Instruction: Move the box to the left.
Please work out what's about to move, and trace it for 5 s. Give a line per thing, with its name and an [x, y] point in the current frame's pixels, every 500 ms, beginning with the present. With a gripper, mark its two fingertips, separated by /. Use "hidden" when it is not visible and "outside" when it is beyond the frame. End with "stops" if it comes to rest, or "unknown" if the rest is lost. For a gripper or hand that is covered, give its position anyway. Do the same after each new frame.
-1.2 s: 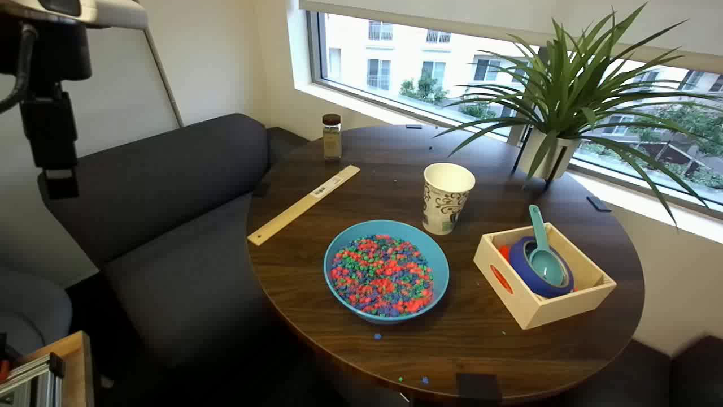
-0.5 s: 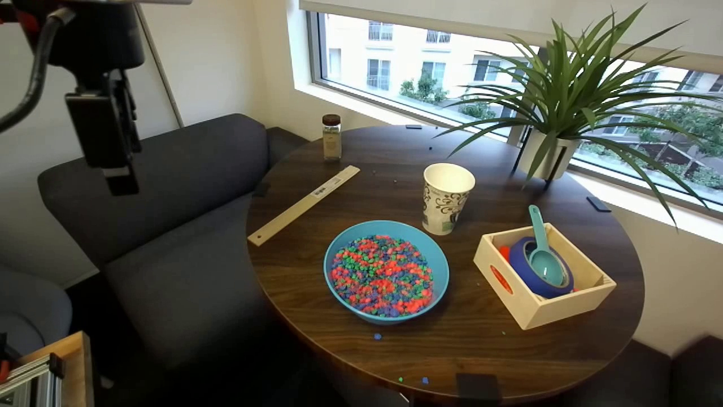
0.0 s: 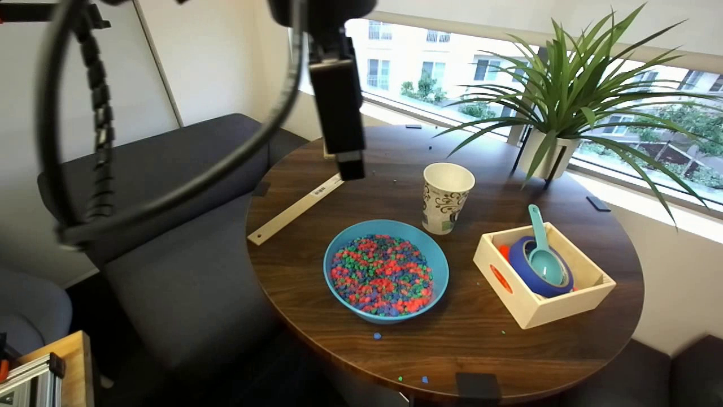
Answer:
gripper: [356, 178]/[350, 129] [372, 174]/[364, 125] [445, 188]/[411, 137] [554, 237]/[482, 192] [562, 252]/[493, 207] [548, 321]/[500, 264] [583, 319]/[545, 271] [560, 298]/[544, 280] [571, 308]/[547, 281] [588, 309]/[562, 282] [581, 325]/[550, 293]

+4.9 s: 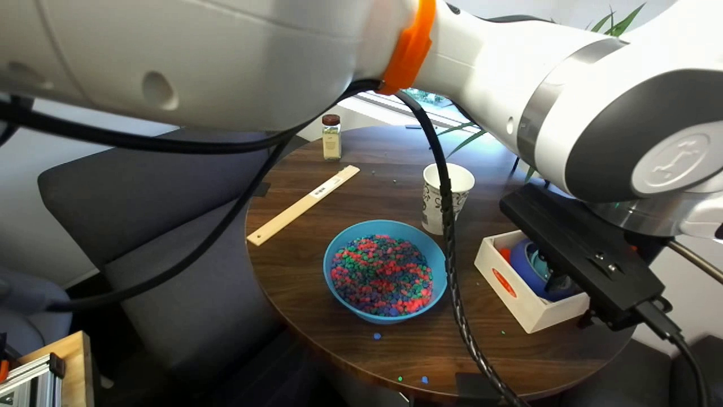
light wooden box: [544, 278] [540, 272] [536, 270] [562, 240] [503, 201] [422, 161] [341, 121] [352, 133] [376, 153] [391, 170] [392, 174]
blue tape roll: [542, 271] [539, 266] [533, 265] [557, 231] [499, 191] [419, 152] [339, 113] [351, 126] [375, 146] [388, 163] [390, 167]
teal measuring scoop: [547, 256] [544, 250] [539, 248] [563, 212] [504, 174] [423, 138] [342, 101] [354, 114] [377, 135] [391, 153] [392, 157]
gripper: [584, 325]/[553, 293] [558, 308]/[549, 299] [554, 306]/[551, 302] [586, 282]/[581, 278] [600, 189]/[593, 185] [419, 99]/[415, 98] [356, 125]/[353, 124] [368, 135]/[365, 134] [397, 170]/[394, 169] [407, 179]/[405, 178] [418, 176]/[400, 168]

